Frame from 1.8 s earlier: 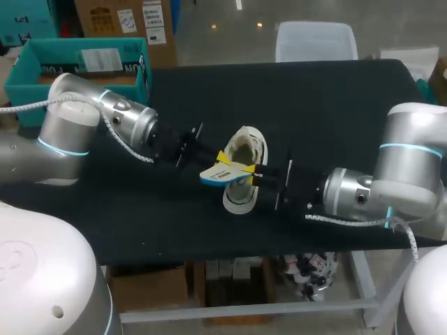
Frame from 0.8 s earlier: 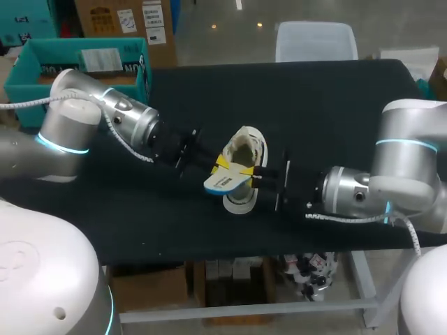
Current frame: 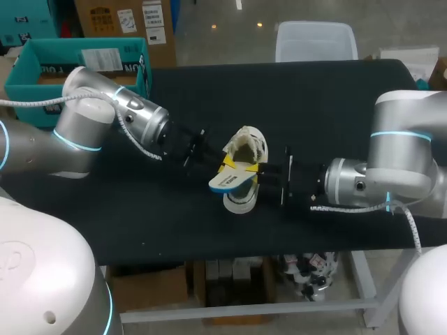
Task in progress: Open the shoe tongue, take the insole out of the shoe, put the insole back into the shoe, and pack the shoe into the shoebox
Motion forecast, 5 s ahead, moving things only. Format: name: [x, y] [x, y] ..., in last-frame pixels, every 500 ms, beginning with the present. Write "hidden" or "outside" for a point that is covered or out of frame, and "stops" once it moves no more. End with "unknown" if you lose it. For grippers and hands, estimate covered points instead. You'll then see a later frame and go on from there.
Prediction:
white insole with blue underside: [235, 172] [237, 173] [237, 173] [238, 171] [240, 170] [240, 170] stops

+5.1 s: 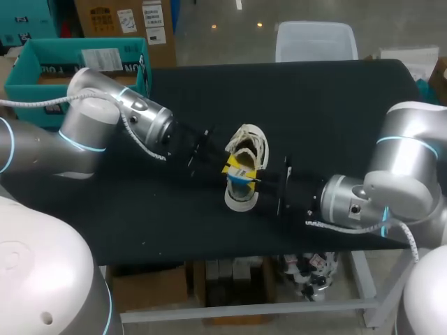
robot's left gripper: [235, 166] [233, 168] [235, 166] [236, 167] [237, 167] [235, 173] [236, 171] [236, 171] [236, 172] [233, 170] [217, 156]

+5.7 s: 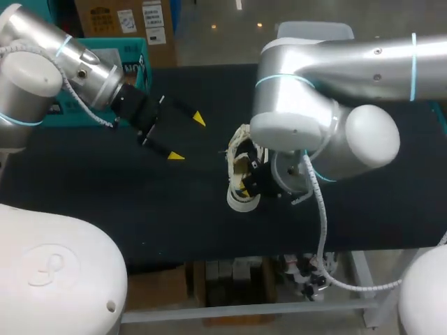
robot's left gripper: [190, 137] [178, 135] [172, 139] [173, 140] [173, 136] [179, 135] [182, 142] [193, 150] [202, 156] [206, 155] [220, 162]
robot's right gripper: [247, 191] [247, 194] [247, 178] [250, 166] [252, 165] [262, 156] [284, 137] [300, 130] [306, 129] [311, 123] [324, 117]

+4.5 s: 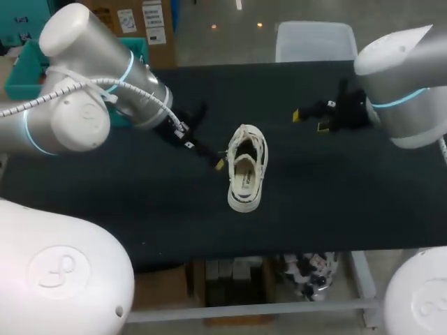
black and white canvas shoe: [247, 168] [247, 168] [247, 168] [247, 168] [244, 164] [235, 153] [209, 130] [162, 106] [115, 81] [94, 67] [82, 59]
white insole with blue underside: [246, 171] [246, 171] [246, 171] [246, 171] [243, 167] [232, 156] [206, 133] [158, 109] [109, 84] [89, 71] [77, 62]
robot's left gripper: [206, 155] [220, 162] [225, 167] [230, 164] [232, 159] [223, 143] [199, 119] [173, 91] [103, 64] [61, 47] [65, 38]
robot's right gripper: [311, 123] [324, 117] [320, 120] [326, 124] [324, 128] [324, 128] [319, 132] [315, 137] stops

